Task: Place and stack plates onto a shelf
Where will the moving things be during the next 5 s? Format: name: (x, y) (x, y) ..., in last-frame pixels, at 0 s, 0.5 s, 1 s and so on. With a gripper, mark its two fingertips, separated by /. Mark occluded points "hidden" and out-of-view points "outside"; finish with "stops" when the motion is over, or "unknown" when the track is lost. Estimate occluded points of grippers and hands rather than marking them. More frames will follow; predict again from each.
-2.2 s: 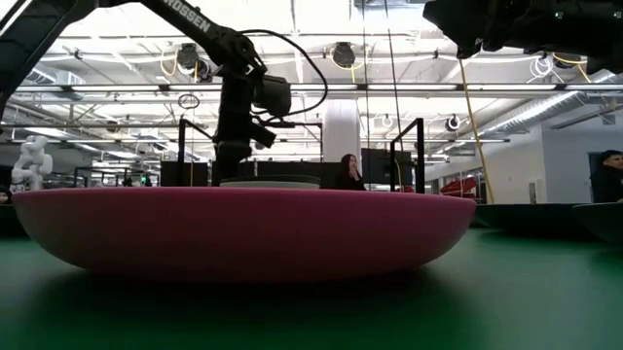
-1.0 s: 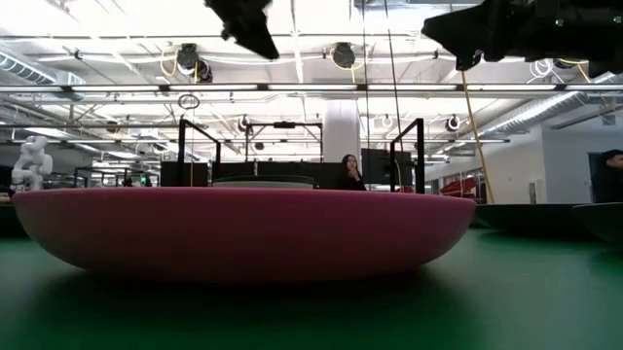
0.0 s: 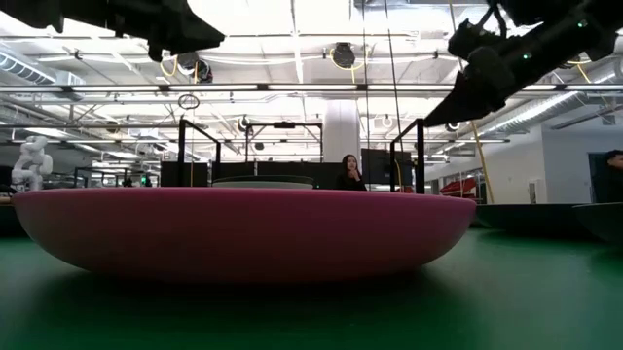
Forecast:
tan plate: (473, 216) (473, 216) (473, 216) (473, 216) (473, 216) (473, 216) (473, 216) (473, 213) (464, 174) (410, 112) (355, 116)
robot's left gripper: (221, 41)/(225, 36) (221, 43)/(225, 37) (221, 52)/(224, 47) (219, 60)/(221, 54) stops
robot's right gripper: (429, 117)/(429, 119) (430, 129)/(431, 130) (459, 172)/(460, 171) (465, 195)/(466, 192) (469, 206)/(470, 204) (464, 195)/(467, 194) (463, 198)/(465, 197) (470, 205)/(470, 204) (459, 161)/(459, 161) (392, 76)/(392, 76) (342, 120)/(342, 120)

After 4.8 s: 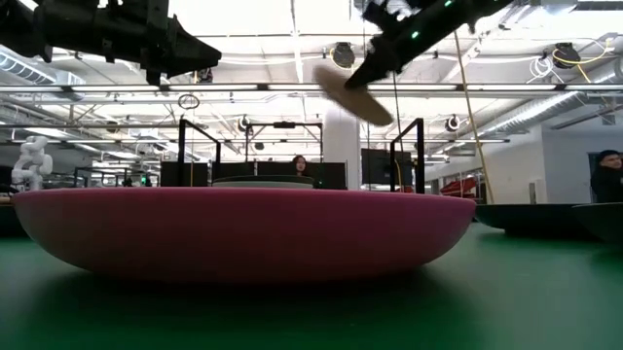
tan plate: (352, 95) (358, 147) (364, 180) (361, 184) (359, 191) (359, 191) (359, 191) (359, 191) (363, 191) (368, 191) (373, 191)
black metal shelf: (302, 181) (302, 181) (302, 181) (302, 181) (302, 181) (302, 181) (302, 181) (302, 181) (306, 181) (312, 181) (317, 181)
robot's left gripper: (219, 60)/(222, 54) (219, 58)/(222, 52) (219, 55)/(222, 49) (219, 55)/(222, 49) (219, 55)/(222, 49) (214, 74)/(218, 71) (174, 90)/(180, 88) (167, 129)/(176, 129) (196, 134)/(205, 133) (175, 130)/(183, 129) (137, 149)/(143, 146)
robot's right gripper: (352, 83)/(352, 83) (351, 157)/(351, 157) (364, 171)/(364, 171) (361, 175)/(361, 175) (358, 171)/(359, 170) (348, 77)/(348, 78) (371, 41)/(369, 43) (398, 16)/(395, 18) (409, 28)/(407, 30) stops

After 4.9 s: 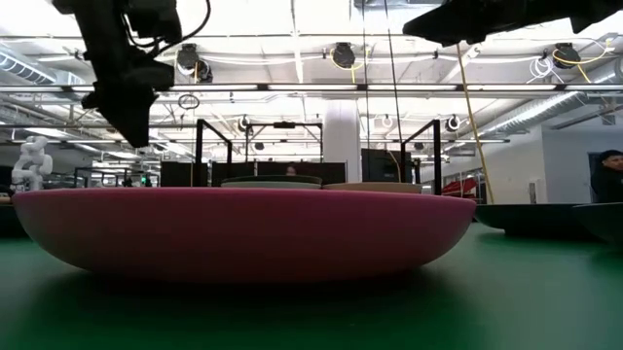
dark green plate: (34, 221) (34, 221) (34, 221) (34, 221) (37, 220) (69, 193) (180, 96) (285, 85) (345, 88) (362, 134) (361, 142)
robot's left gripper: (140, 148)/(146, 146) (96, 146)/(96, 141) (42, 191)/(33, 193) (51, 195)/(42, 197) (41, 222)/(35, 225) (40, 178)/(39, 178) (167, 63)/(167, 62) (280, 75)/(280, 75) (334, 93)/(334, 93) (355, 140)/(355, 141) (351, 151)/(350, 152)
robot's right gripper: (410, 27)/(407, 29) (410, 28)/(407, 30) (410, 28)/(407, 30) (410, 28)/(408, 30) (411, 30)/(408, 32) (411, 30)/(408, 32) (411, 31)/(408, 33) (410, 29)/(408, 31) outside outside outside

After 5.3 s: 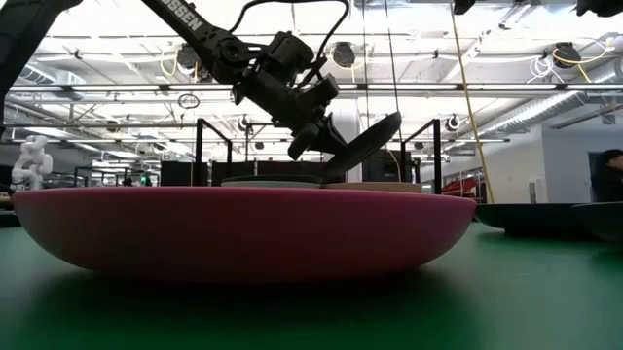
dark green plate: (360, 147) (363, 149) (373, 186) stops
dark green plate: (550, 220) (550, 220) (550, 220) (550, 220) (550, 220) (550, 220) (550, 220) (550, 220) (550, 220) (524, 214) (393, 122)
robot's left gripper: (351, 150)/(351, 152) (353, 148)/(353, 150) (355, 141)/(354, 147) (335, 29)/(337, 34) outside (236, 20)/(238, 15) (231, 30)/(232, 25) stops
robot's right gripper: outside outside outside outside (413, 33)/(412, 37) (451, 108)/(447, 111) (497, 165)/(489, 168) (516, 186)/(503, 188) (525, 204)/(515, 203) (530, 210)/(529, 210) (413, 98)/(413, 98)

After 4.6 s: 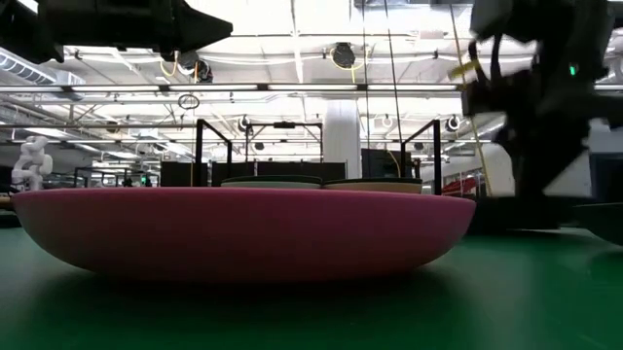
dark green plate: (519, 213) (371, 111) (306, 118) (280, 161) (274, 166) (272, 174) (273, 179) stops
robot's left gripper: (231, 30)/(232, 25) (231, 29)/(232, 25) (229, 24)/(231, 19) (228, 18)/(230, 12) (228, 18)/(230, 12) (230, 26)/(232, 21) (226, 58)/(229, 55) (210, 90)/(213, 90) (155, 152)/(157, 153) (142, 185)/(144, 191) (140, 187)/(142, 197)
robot's right gripper: (521, 197)/(521, 197) (381, 80)/(381, 80) (303, 111)/(303, 111) (289, 158)/(289, 158) (285, 156)/(285, 155) (286, 132)/(287, 130) (348, 62)/(348, 62) (391, 22)/(390, 23) (397, 40)/(395, 40) stops

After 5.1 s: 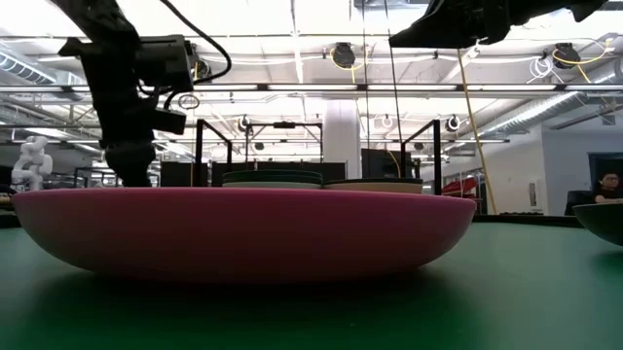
light green plate: hidden hidden hidden hidden (184, 107) (247, 100) (260, 132) (273, 163) (273, 170) stops
robot's left gripper: (143, 189)/(145, 199) (136, 203)/(141, 213) (127, 215)/(130, 220) (146, 192)/(147, 192) (205, 85)/(205, 85) (264, 111)/(264, 112) (279, 155)/(279, 155) (281, 152)/(283, 155) (287, 106)/(290, 106) (297, 34)/(299, 31) (290, 20)/(292, 16)
robot's right gripper: (397, 42)/(395, 42) (397, 42)/(395, 42) (397, 42)/(395, 42) (397, 42)/(395, 42) (398, 45)/(396, 45) (398, 46)/(396, 46) (397, 47)/(396, 47) (398, 48)/(396, 48) (398, 48)/(397, 49) (454, 53)/(447, 60) (588, 150)/(568, 165)

